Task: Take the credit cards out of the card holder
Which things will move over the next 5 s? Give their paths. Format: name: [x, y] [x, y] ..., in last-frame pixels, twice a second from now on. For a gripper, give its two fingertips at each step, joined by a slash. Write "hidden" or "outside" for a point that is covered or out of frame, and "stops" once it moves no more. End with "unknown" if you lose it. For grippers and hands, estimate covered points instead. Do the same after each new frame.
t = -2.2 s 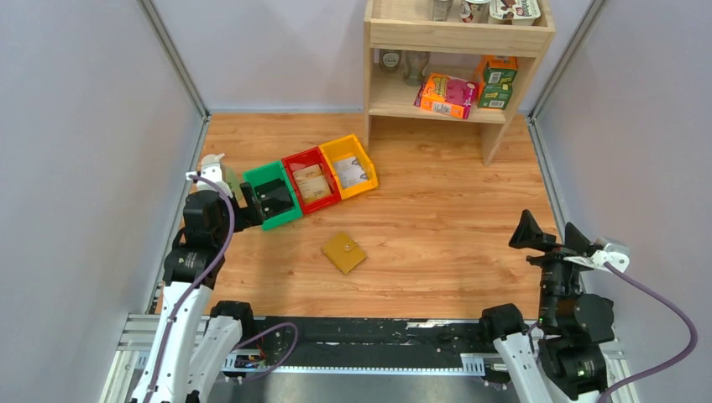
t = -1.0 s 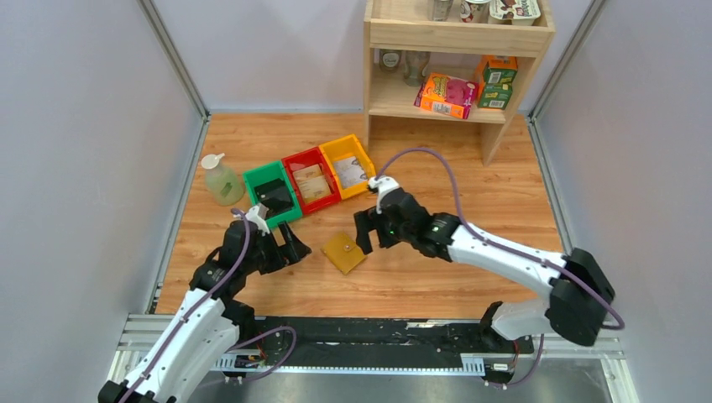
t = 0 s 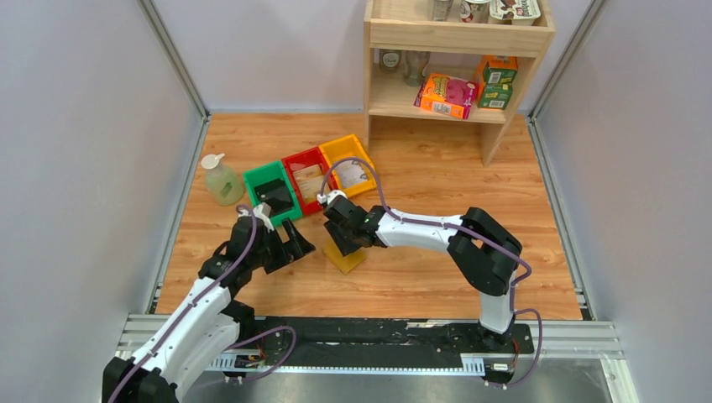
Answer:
mustard yellow card holder: [344, 253] [345, 253] [349, 254] [360, 252] [373, 250] [373, 250] [373, 250] [375, 250] [373, 251] [369, 256] [369, 257]
robot's left gripper: [291, 260]/[314, 247] [304, 263]/[327, 252] [319, 255]/[337, 249] [326, 251]/[340, 247] [327, 253]/[347, 249] [339, 251]/[364, 248] [348, 244]/[370, 243] [347, 243]/[369, 244] [343, 244]/[370, 247] [336, 252]/[366, 257] [350, 250]/[380, 255]
robot's right gripper: [343, 247]/[351, 241] [346, 245]/[349, 243] [353, 248]/[355, 248] [367, 247]/[374, 246] [386, 243]/[387, 243] [386, 242]/[386, 242] [401, 241]/[408, 243] [393, 244]/[401, 245] [389, 244]/[389, 244] [385, 257]/[385, 257] [388, 254]/[388, 254]

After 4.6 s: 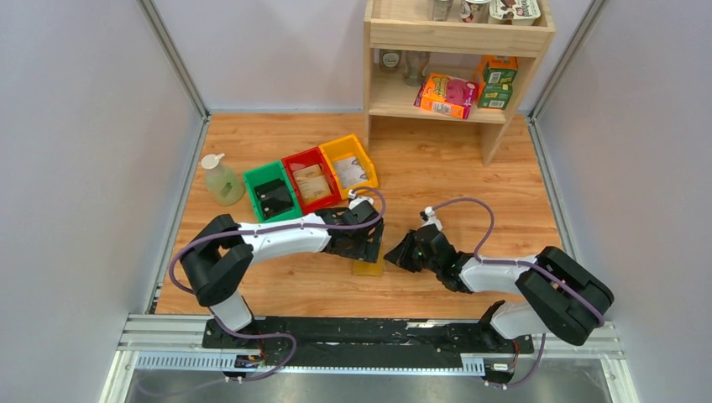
robot's left gripper: [342, 252]/[372, 257] [351, 242]/[382, 246] [353, 243]/[383, 247] [350, 241]/[378, 243] [342, 247]/[367, 248] [331, 264]/[339, 264] [338, 264]/[338, 264] [342, 263]/[342, 263] stops
robot's right gripper: [387, 256]/[387, 256] [388, 253]/[388, 253] [388, 253]/[388, 253] [392, 253]/[392, 253] [394, 253]/[394, 253] [397, 252]/[397, 252] [393, 235]/[404, 238] [384, 247]/[393, 247] [378, 256]/[389, 256] [374, 258]/[385, 257] [363, 257]/[375, 256]

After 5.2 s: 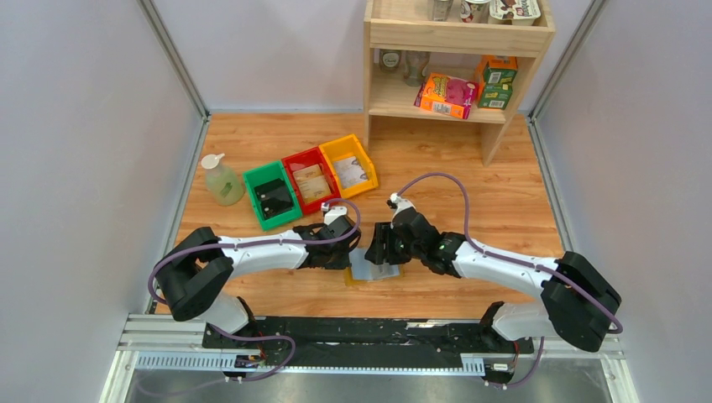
gold credit card: [384, 262] [384, 262] [384, 262] [385, 262] [385, 262] [385, 262] [385, 262] [384, 262] [381, 262] [372, 262] [362, 264]
robot's left gripper: [344, 263]/[344, 263] [335, 256]/[346, 256] [353, 249]/[364, 248] [362, 252]/[369, 251] [354, 264]/[357, 264] [356, 264]/[359, 264] [356, 264]/[359, 264] [356, 264]/[359, 264] [356, 265]/[359, 264] [347, 268]/[351, 267] [341, 263]/[349, 261]
robot's right gripper: [366, 256]/[380, 254] [373, 251]/[395, 249] [374, 255]/[387, 254] [362, 263]/[372, 262] [367, 257]/[378, 256] [374, 251]/[390, 250] [376, 254]/[392, 253] [375, 256]/[388, 254] [367, 255]/[380, 254] [355, 261]/[366, 258] [357, 262]/[368, 260]

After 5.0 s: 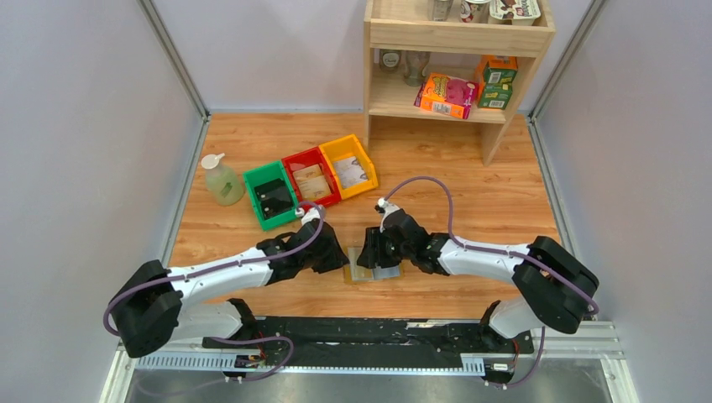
robot's left gripper: [342, 262]/[349, 260] [353, 258]/[356, 257] [350, 266]/[351, 266] [353, 265]/[353, 265] [356, 264]/[356, 264] [351, 264]/[354, 263] [357, 260]/[360, 259] [359, 262]/[359, 262] stops
robot's right gripper: [358, 262]/[369, 260] [364, 260]/[373, 259] [363, 259]/[371, 259] [370, 260]/[372, 260] [376, 257]/[376, 257] [374, 259]/[374, 259] [374, 260]/[374, 260] [375, 258]/[375, 258] [377, 257]/[378, 257] stops

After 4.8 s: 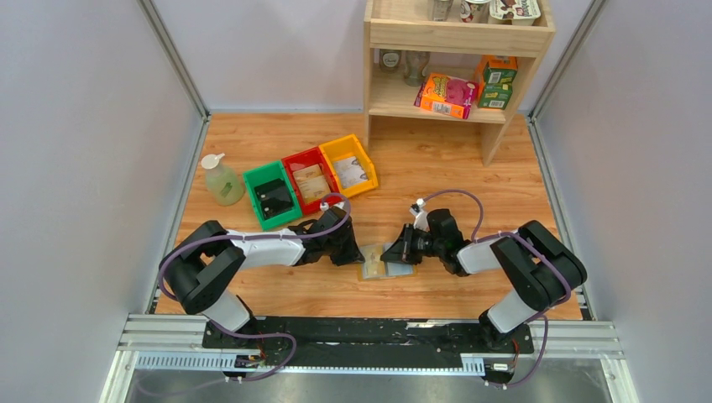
gold credit card: [375, 260] [375, 260] [377, 260] [382, 259] [391, 254] [407, 226] [407, 221] [405, 218] [406, 216] [401, 216] [364, 209]
robot's left gripper: [363, 260]/[363, 260] [363, 260]/[363, 260] [363, 260]/[363, 260] [363, 260]/[363, 260] [364, 260]/[364, 260] [353, 240]/[374, 237] [371, 230]/[384, 226] [386, 229]/[394, 222] [395, 230]/[399, 223] [400, 220]/[400, 220] [362, 212]/[362, 212]
robot's right gripper: [381, 256]/[381, 256] [381, 256]/[381, 256] [385, 254]/[385, 254] [382, 254]/[383, 254] [396, 248]/[396, 248] [416, 223]/[416, 223] [419, 220]/[419, 220] [413, 218]/[413, 218] [413, 216]/[413, 216] [413, 219]/[413, 220] [413, 219]/[430, 228]

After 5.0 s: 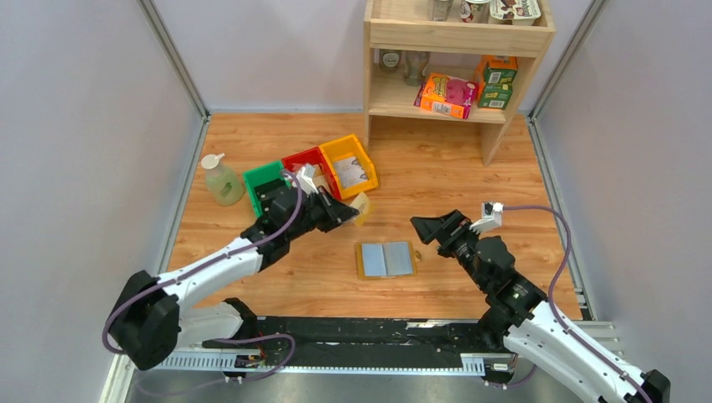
gold credit card: [360, 208] [322, 192] [314, 186] [313, 185] hidden [311, 184] stops
robot's left gripper: [357, 210]/[357, 210] [308, 194]/[308, 194] [315, 186]/[315, 186] [300, 183]/[320, 179] [312, 212]/[337, 214] [335, 252]/[361, 254] [349, 255]/[372, 257] [358, 264]/[369, 264] stops
robot's right gripper: [413, 219]/[431, 228] [401, 234]/[427, 231] [401, 238]/[427, 231] [403, 239]/[429, 233] [397, 243]/[424, 239] [383, 254]/[406, 250] [387, 259]/[408, 255] [386, 262]/[405, 259] [389, 260]/[411, 258] [387, 262]/[407, 259] [380, 261]/[392, 258]

